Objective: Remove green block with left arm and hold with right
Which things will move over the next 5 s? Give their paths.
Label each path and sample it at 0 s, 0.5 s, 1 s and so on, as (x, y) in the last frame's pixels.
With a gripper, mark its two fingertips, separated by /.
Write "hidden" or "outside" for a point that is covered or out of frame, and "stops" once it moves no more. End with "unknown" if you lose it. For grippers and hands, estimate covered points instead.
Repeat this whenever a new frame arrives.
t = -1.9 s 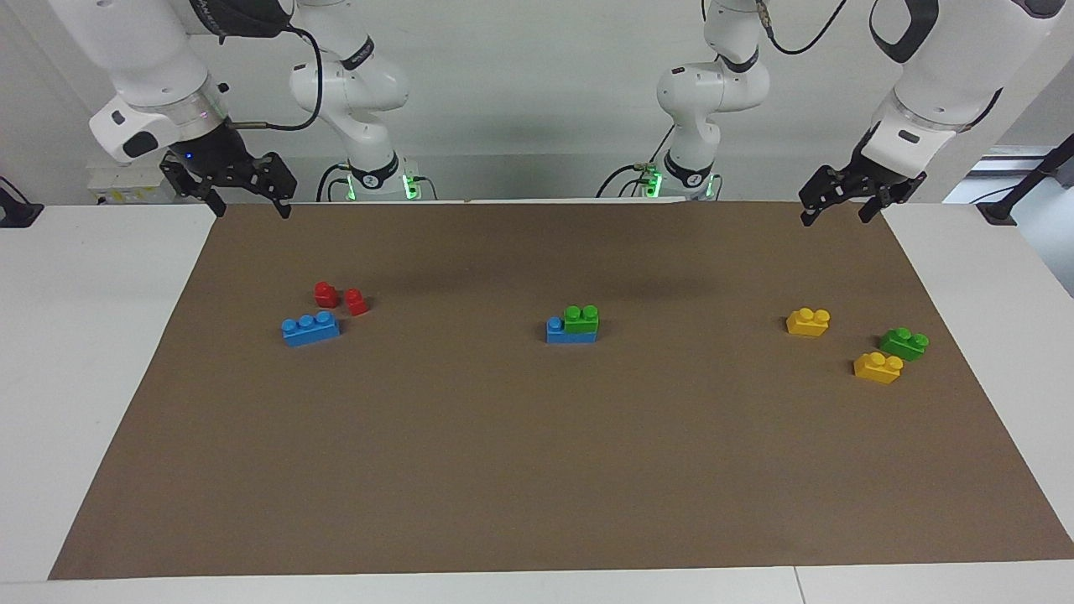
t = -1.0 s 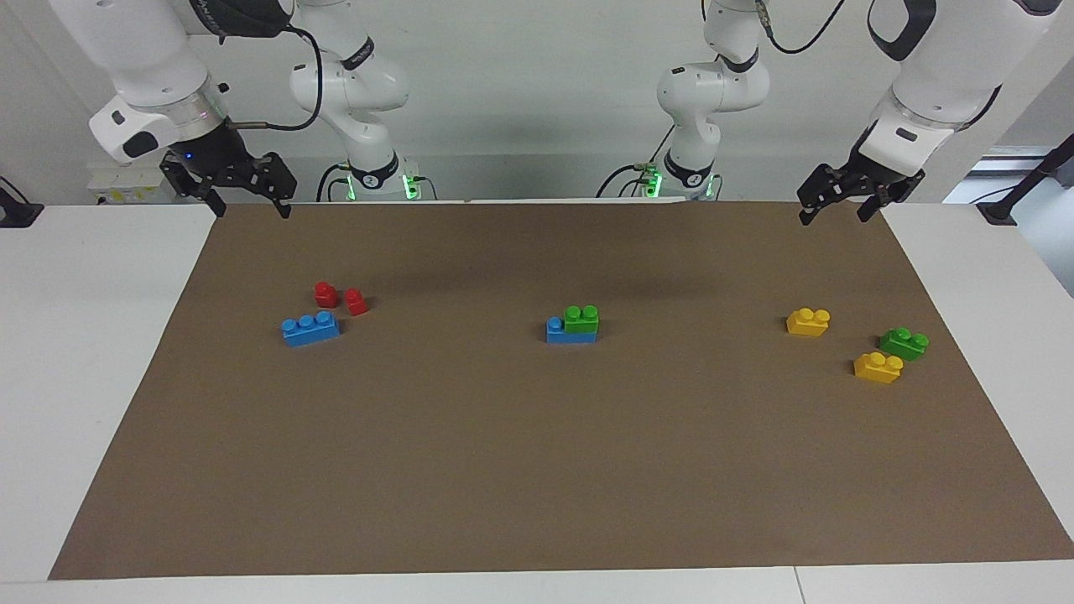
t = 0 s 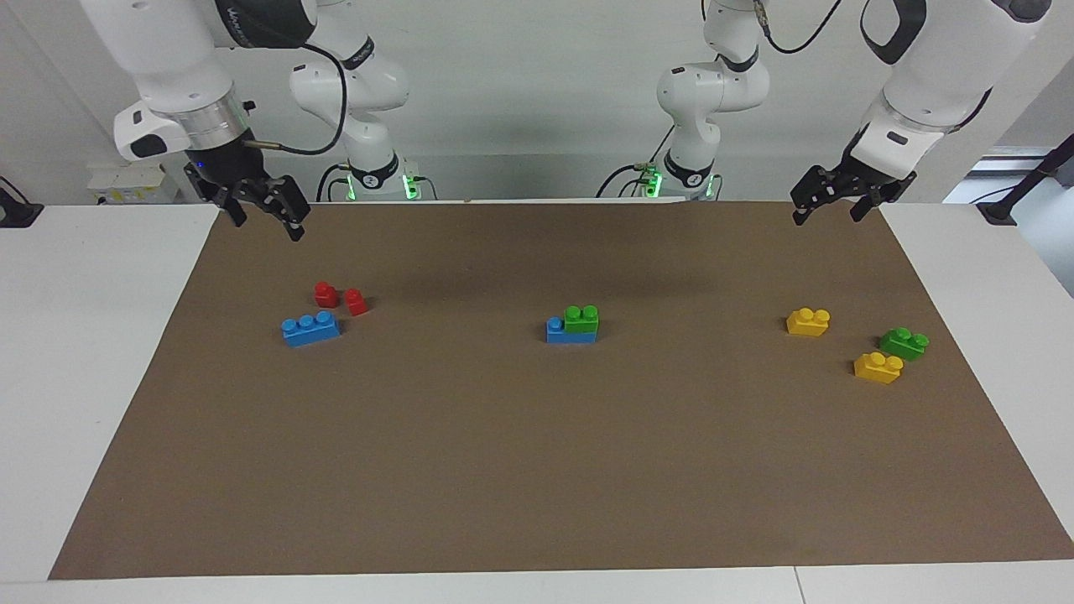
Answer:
robot's left gripper: (802, 220)/(855, 216) (772, 231)/(814, 211) (727, 246)/(746, 212) (698, 257)/(696, 220) (662, 274)/(650, 236) (639, 301)/(622, 262) (634, 317)/(615, 279) (622, 328)/(603, 290) (601, 339)/(583, 302) stops
robot's right gripper: (241, 223)/(295, 235) (329, 247)/(355, 279) (391, 265)/(399, 307) (448, 283)/(450, 326) (494, 284)/(494, 326) (524, 281)/(527, 320) (534, 293)/(538, 330) (540, 302)/(544, 339) (549, 307)/(551, 344) (556, 312)/(559, 346) (557, 323)/(558, 342)

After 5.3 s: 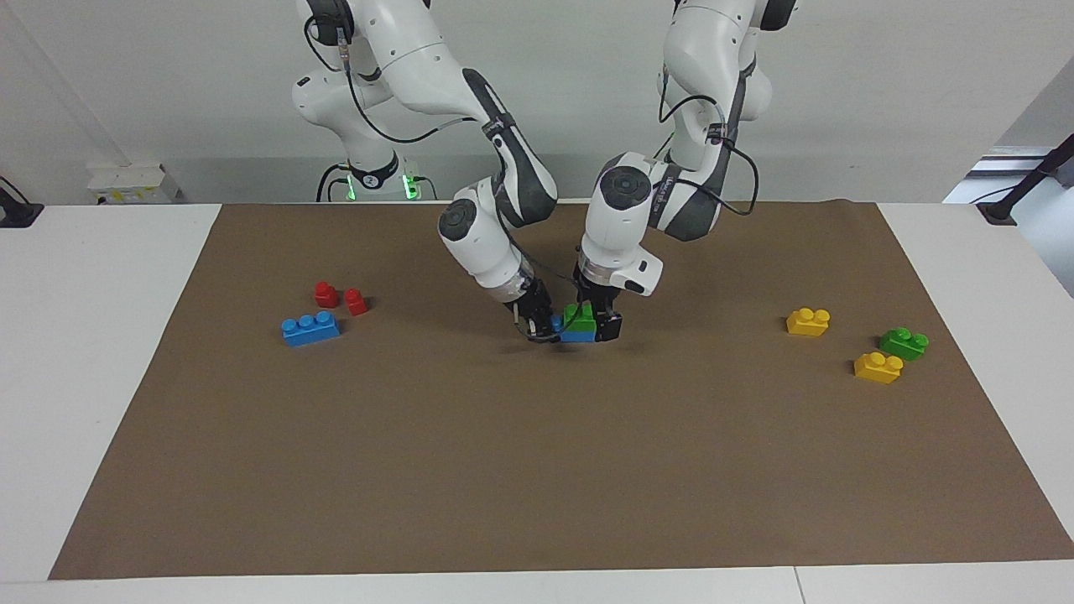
green block: (581, 319) (579, 318) (578, 317) (613, 314) (671, 310) (736, 315) (777, 325) (782, 344) (787, 363) (794, 360) (796, 359)
long blue block: (571, 331) (570, 331) (569, 332) (568, 331) (525, 335) (433, 344) (371, 354) (362, 357) (353, 361) stops
robot's left gripper: (600, 340)/(582, 304) (591, 332)/(583, 315) (588, 330)/(583, 315) (630, 323)/(622, 309) (684, 318)/(678, 303) (752, 327)/(749, 312) (803, 337)/(804, 323) (811, 366)/(814, 353) (797, 376)/(801, 363) (799, 379)/(808, 363) (800, 385)/(821, 354)
robot's right gripper: (557, 327)/(558, 341) (555, 329)/(556, 342) (555, 330)/(556, 343) (555, 330)/(556, 343) (520, 335)/(522, 349) (413, 345)/(414, 360) (354, 356)/(354, 371) (343, 360)/(343, 375) (341, 362)/(341, 377) stops

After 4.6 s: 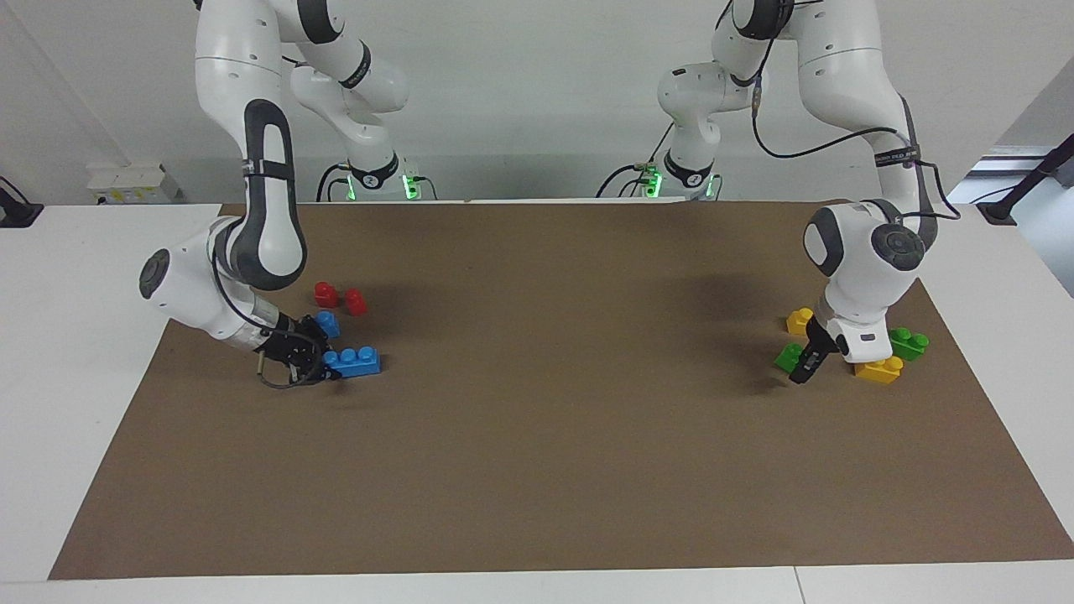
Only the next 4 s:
robot's left gripper: (798, 380)/(809, 362) (801, 383)/(823, 353) (811, 350)/(845, 325) (822, 291)/(869, 276) (813, 235)/(867, 227) (809, 219)/(861, 213) (809, 205)/(861, 201) stops
robot's right gripper: (340, 364)/(340, 378) (340, 354)/(339, 386) (326, 342)/(324, 381) (294, 298)/(308, 333) (259, 262)/(298, 279) (235, 233)/(289, 237) (223, 231)/(281, 233) stops

